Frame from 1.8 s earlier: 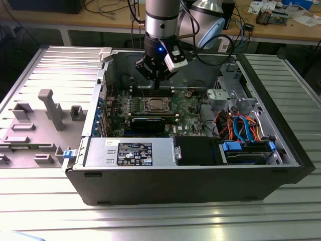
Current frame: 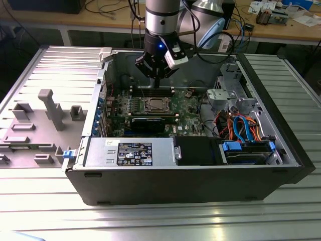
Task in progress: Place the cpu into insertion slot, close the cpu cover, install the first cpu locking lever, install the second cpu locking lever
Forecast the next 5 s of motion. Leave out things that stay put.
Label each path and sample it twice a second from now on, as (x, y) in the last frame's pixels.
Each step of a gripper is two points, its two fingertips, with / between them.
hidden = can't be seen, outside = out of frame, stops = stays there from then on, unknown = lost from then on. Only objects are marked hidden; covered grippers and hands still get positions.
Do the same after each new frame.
gripper: (156, 92)/(156, 92) (155, 92)/(155, 92) (154, 92)/(153, 92) (153, 92)/(153, 92) (152, 92)/(152, 92) (151, 92)/(151, 92) (150, 92)/(150, 92) stops

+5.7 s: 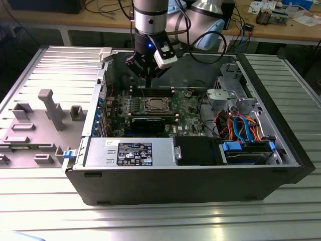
gripper: (148, 92)/(148, 92) (147, 92)/(147, 92) (146, 92)/(146, 92) (145, 92)/(145, 92) (144, 92)/(144, 92) (143, 92)/(143, 92) (142, 92)/(142, 92) (141, 92)/(141, 92) (140, 92)/(140, 92) (139, 92)/(139, 92) (138, 92)/(137, 92)

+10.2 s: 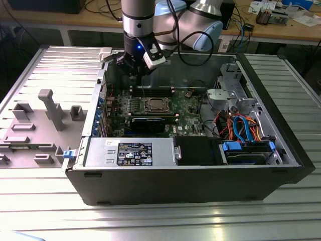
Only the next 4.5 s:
metal CPU locking lever: (143, 89) (143, 89) (144, 89) (144, 89) (146, 89) (148, 89) (151, 90) (154, 92) stops
gripper: (138, 89)/(138, 89) (139, 89)/(139, 89) (140, 89)/(140, 89) (141, 89)/(141, 89) (142, 89)/(142, 89) (144, 89)/(144, 89) (145, 90)/(145, 90) (147, 90)/(147, 90) stops

